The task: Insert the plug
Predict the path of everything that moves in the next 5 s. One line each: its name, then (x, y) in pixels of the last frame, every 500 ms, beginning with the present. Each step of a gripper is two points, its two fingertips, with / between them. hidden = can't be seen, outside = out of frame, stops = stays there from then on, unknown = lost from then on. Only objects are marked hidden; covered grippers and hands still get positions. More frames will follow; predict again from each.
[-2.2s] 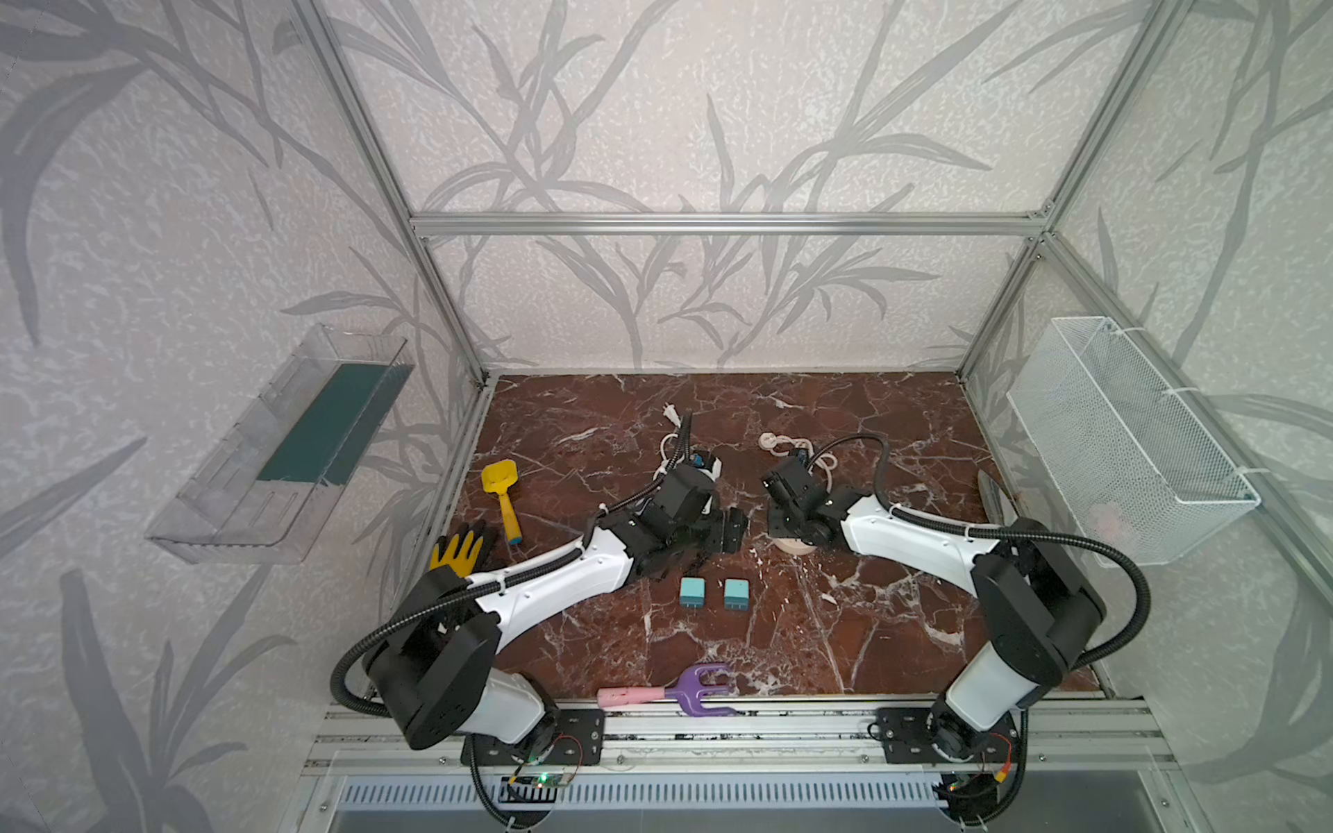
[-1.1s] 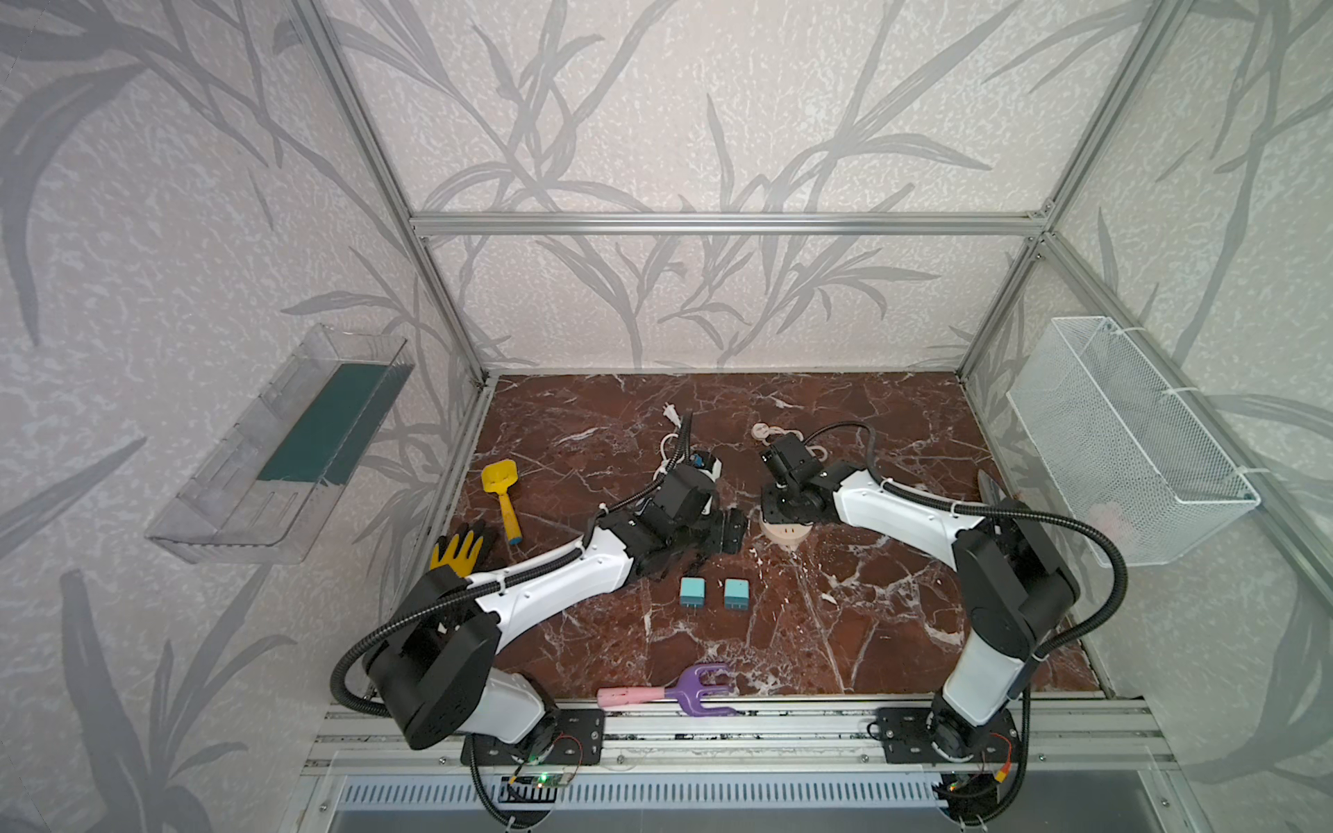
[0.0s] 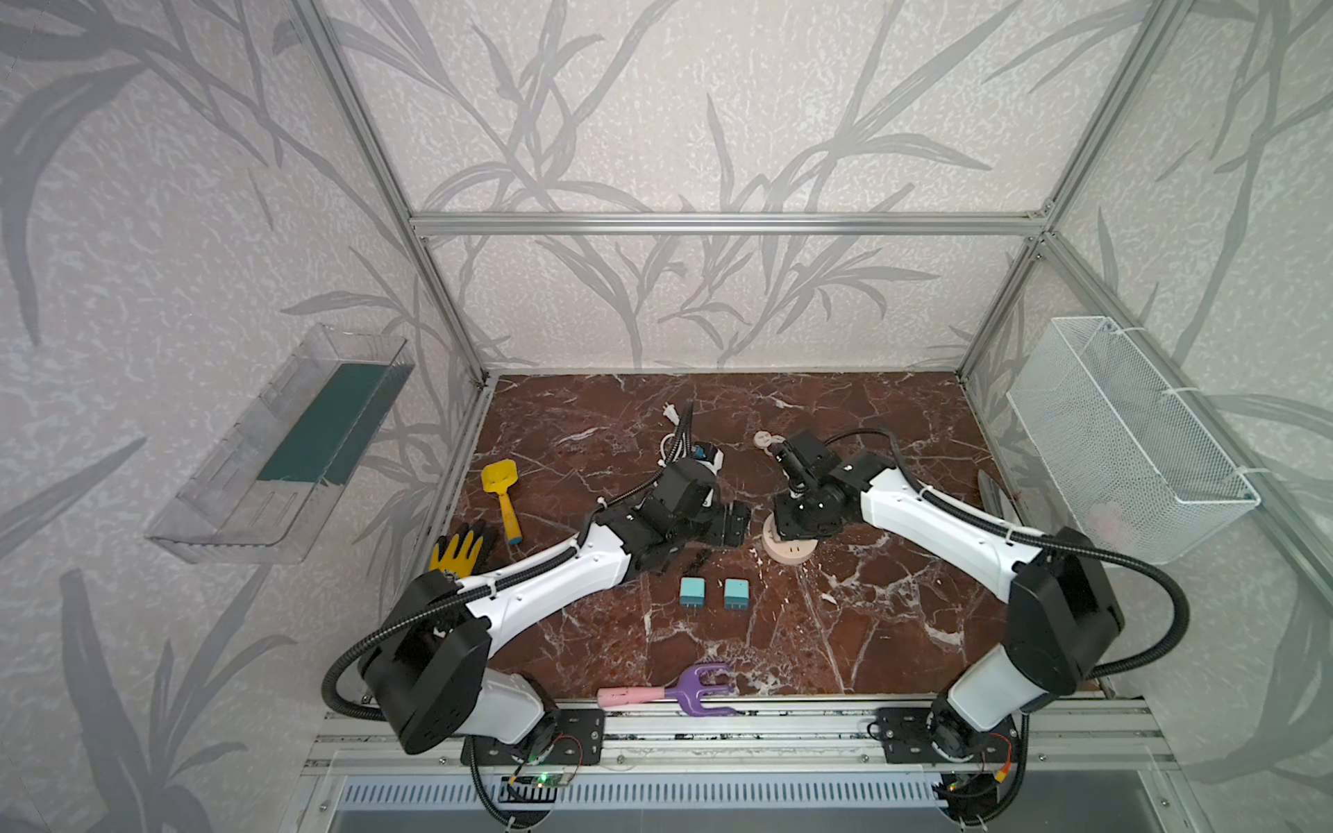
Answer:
blue power strip: hidden hidden hidden hidden (658, 525) (658, 525) (660, 526) (671, 527) (694, 525) stops
robot's left gripper: (703, 505)/(749, 515) (693, 505)/(741, 516) (681, 516)/(728, 526) (665, 552)/(708, 560) (671, 577)/(710, 584) (628, 525)/(675, 522) (632, 508)/(676, 502) (649, 510)/(690, 501) (672, 511)/(712, 503) (675, 515)/(716, 510) (676, 541)/(715, 546)
robot's right gripper: (777, 530)/(796, 529) (758, 560)/(779, 556) (756, 577)/(774, 573) (753, 580)/(770, 576) (746, 582)/(762, 578) (743, 580)/(759, 576) (751, 567)/(766, 565) stops

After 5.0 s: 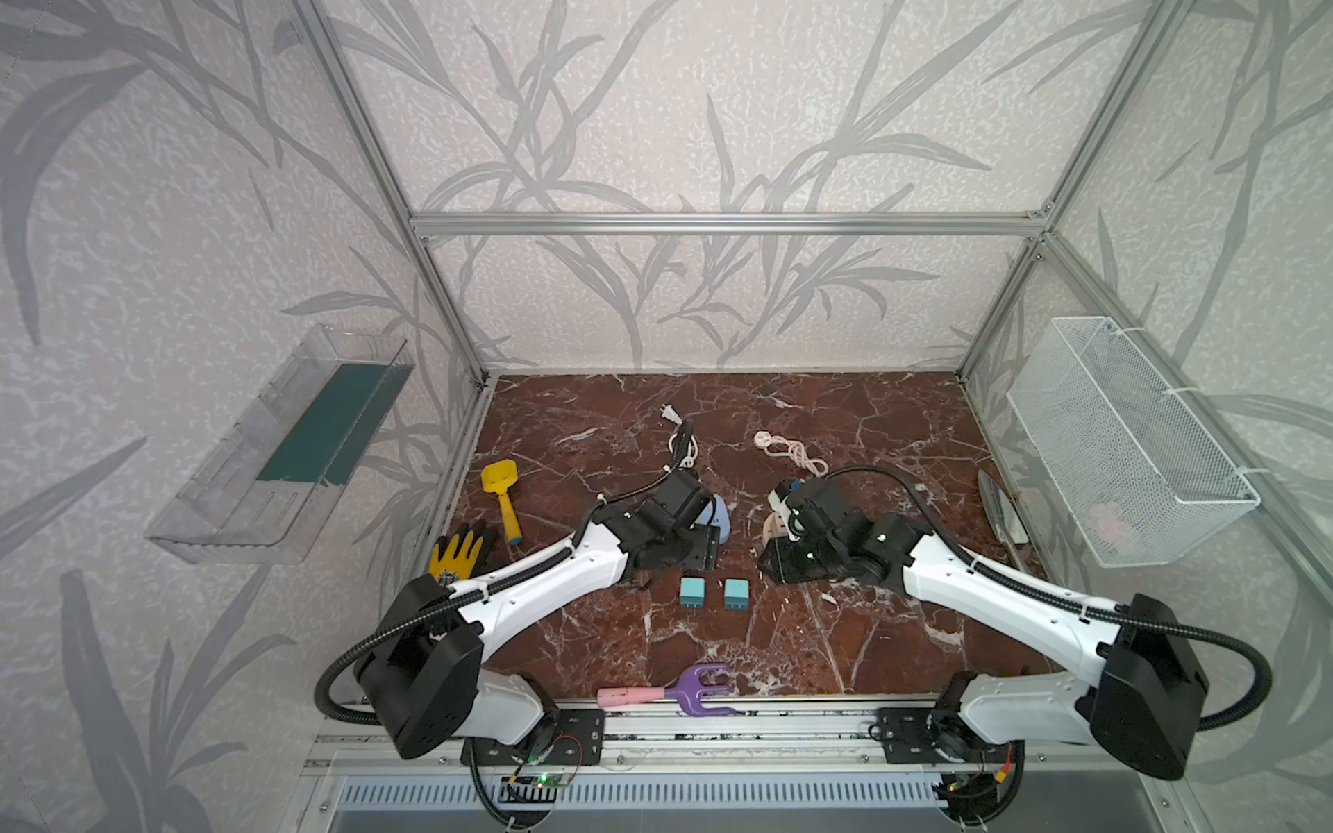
teal plug: (692, 591) hidden hidden hidden hidden hidden hidden (733, 554) (735, 527) stops
robot's left gripper: (676, 541)/(715, 546) (678, 582)/(709, 587) (684, 587)/(713, 591) (687, 592)/(713, 596) (687, 595)/(713, 598) (690, 597)/(708, 599) (689, 576)/(708, 581) (724, 561)/(736, 562) (733, 533)/(736, 531) stops
robot's right gripper: (759, 566)/(774, 563) (757, 568)/(773, 566) (755, 568)/(770, 566) (755, 569)/(770, 567) (755, 570)/(770, 568) (754, 569)/(770, 567) (752, 559)/(770, 557) (756, 545)/(768, 541) (759, 524)/(756, 524) (757, 524)/(754, 523) (743, 529)/(741, 529)

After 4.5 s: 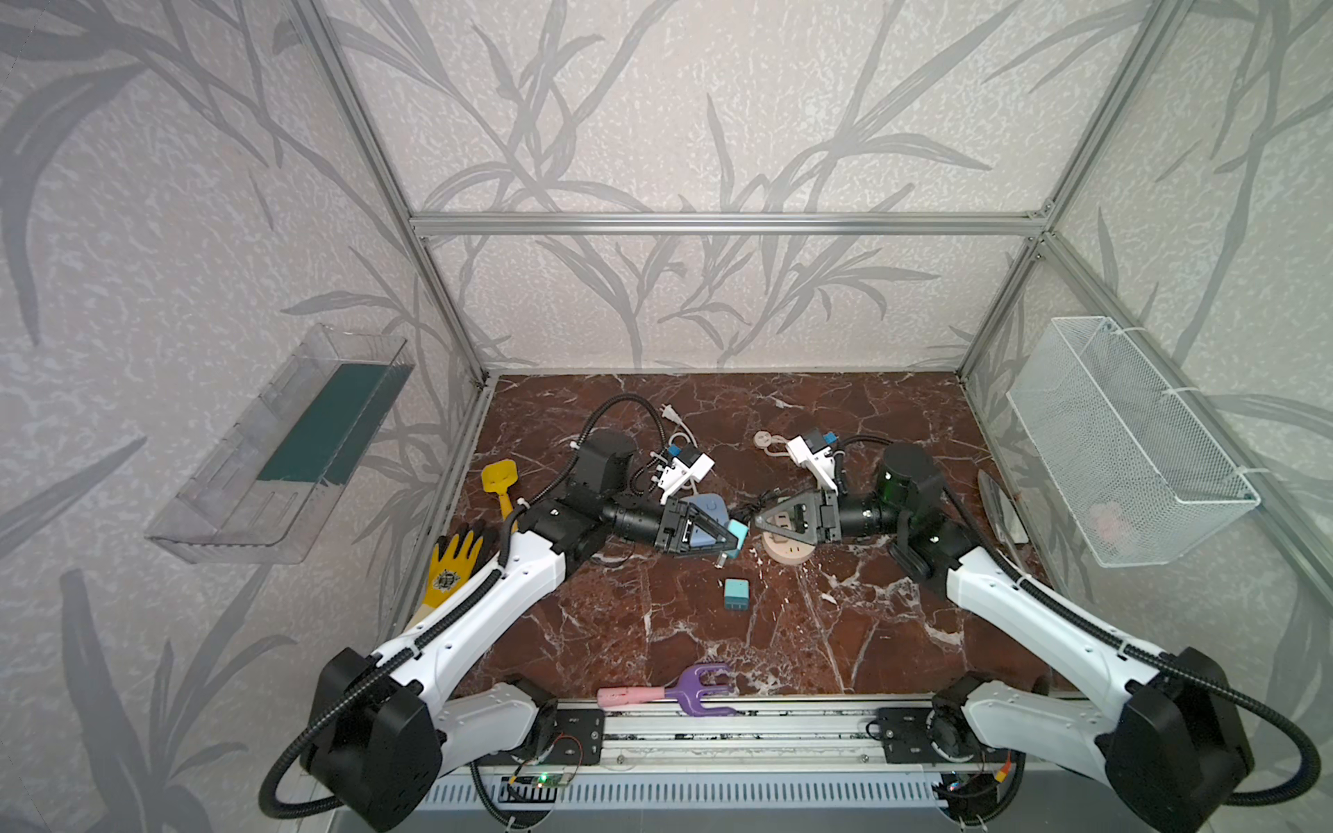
teal plug: (733, 535) (733, 534) (733, 533) (732, 539) (731, 546) (721, 532) (710, 514) hidden hidden hidden hidden
robot's left gripper: (729, 546)/(733, 544) (731, 543)/(735, 541) (733, 539)/(736, 538) (733, 540)/(736, 538) (730, 541)/(739, 539) (655, 515)/(698, 510) (602, 511)/(647, 501) (595, 528)/(638, 515) stops
robot's right gripper: (757, 524)/(754, 523) (742, 528)/(741, 528) (739, 521)/(735, 522) (735, 526)/(732, 526) (734, 531)/(732, 531) (732, 519)/(740, 519) (703, 499)/(722, 494) (683, 486)/(702, 481) stops

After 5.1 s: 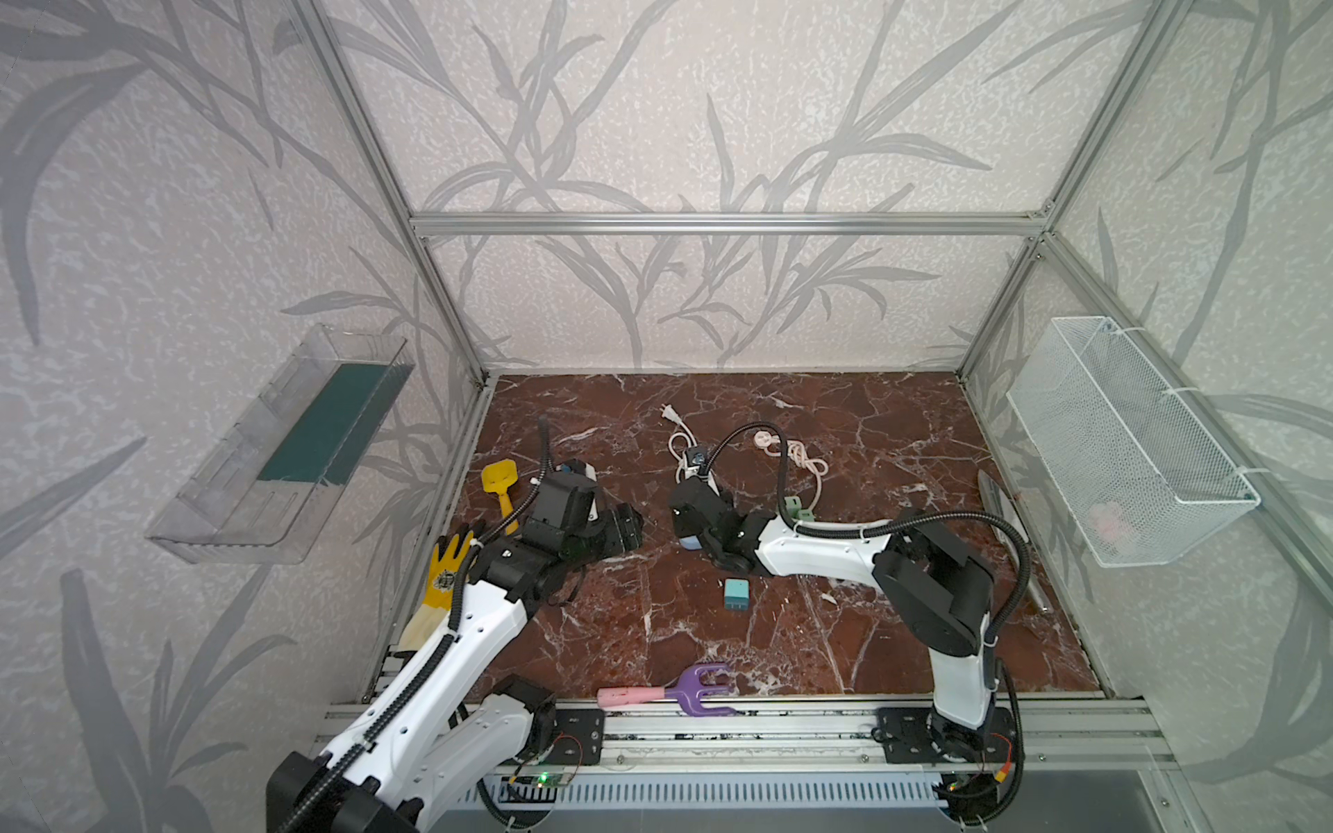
robot's right gripper: (679, 494)/(698, 490) (679, 496)/(698, 491) (677, 497)/(696, 492) (678, 499)/(697, 495) (675, 504)/(695, 501) (674, 510)/(693, 506) (671, 513)/(690, 508) (670, 515)/(689, 510) (672, 513)/(691, 509) (676, 510)/(695, 508) (681, 520)/(706, 516)

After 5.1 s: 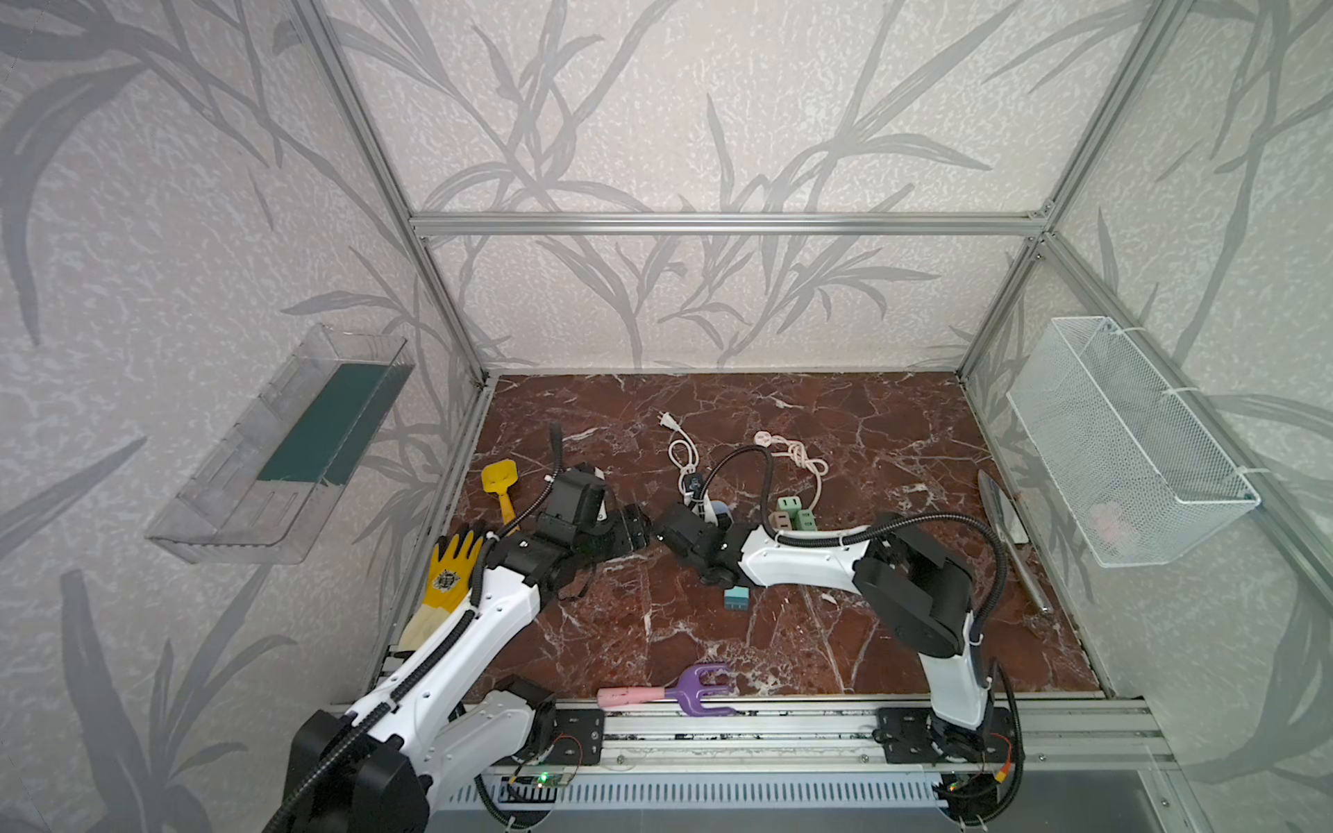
robot's left gripper: (610, 537)/(648, 523) (610, 537)/(649, 523) (597, 543)/(636, 528) (612, 561)/(653, 555) (637, 582)/(678, 581) (659, 599)/(699, 604) (711, 593)/(745, 602) (729, 597)/(761, 607) stops
robot's right gripper: (684, 527)/(711, 522) (678, 525)/(712, 518) (702, 525)/(738, 513) (742, 551)/(778, 539) (752, 561)/(786, 550) (755, 569)/(789, 560) (773, 553)/(807, 550) stops

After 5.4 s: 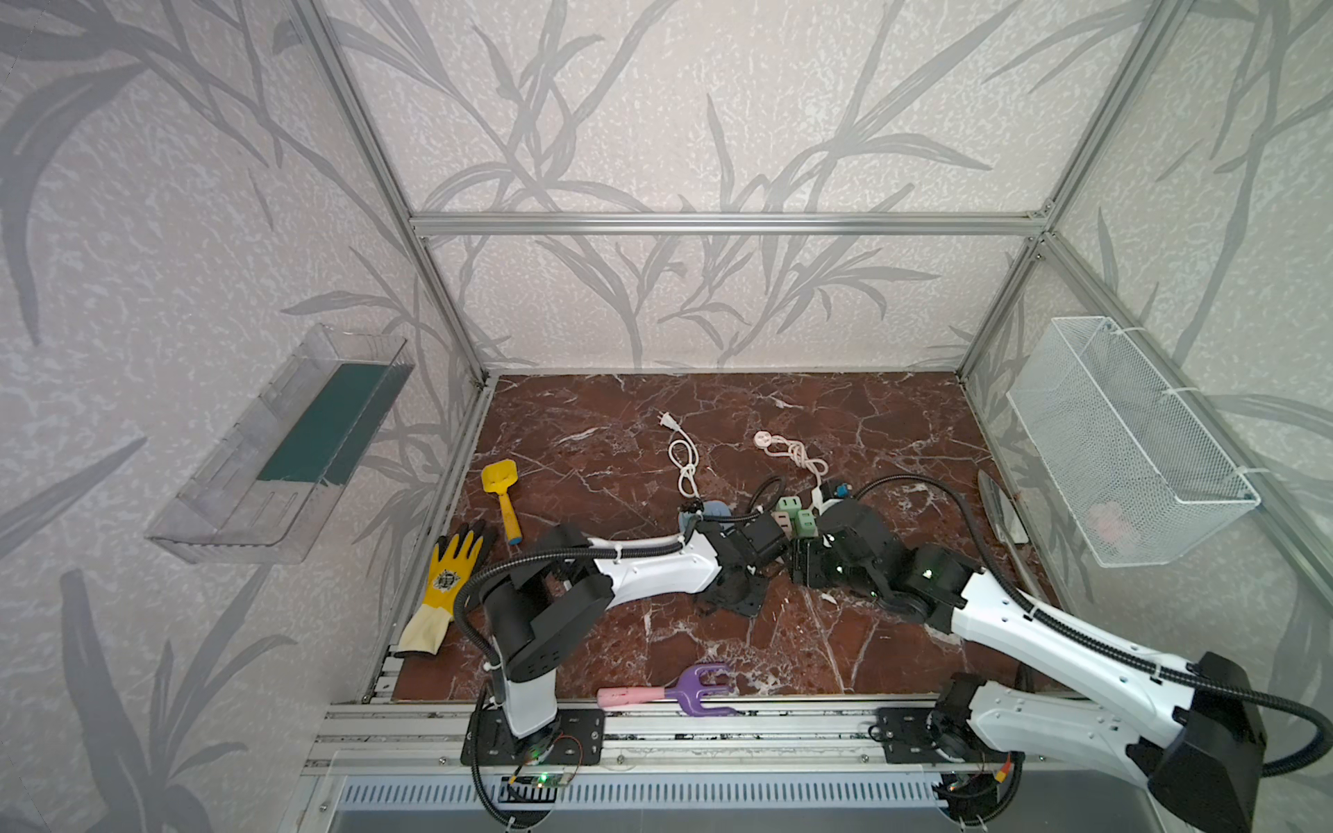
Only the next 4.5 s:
teal plug: hidden (721, 558) (737, 556) (746, 556) (748, 553) (748, 551) (750, 550) (750, 550) (746, 556) (733, 541)
robot's left gripper: (733, 599)/(751, 606) (718, 571)/(736, 575) (733, 568)/(742, 568) (738, 570)/(743, 570) (740, 565)/(745, 565) (742, 562)/(747, 561) (744, 560)/(748, 560) (744, 561)/(748, 560) (743, 566)/(746, 566) (660, 521)/(702, 517)
robot's right gripper: (783, 552)/(817, 551) (790, 544)/(818, 543) (761, 545)/(771, 542) (766, 535)/(762, 536) (762, 540)/(757, 540) (752, 545)/(746, 546) (752, 546)/(746, 547) (751, 550)/(745, 551) (749, 556)/(745, 557) (738, 540)/(742, 539)

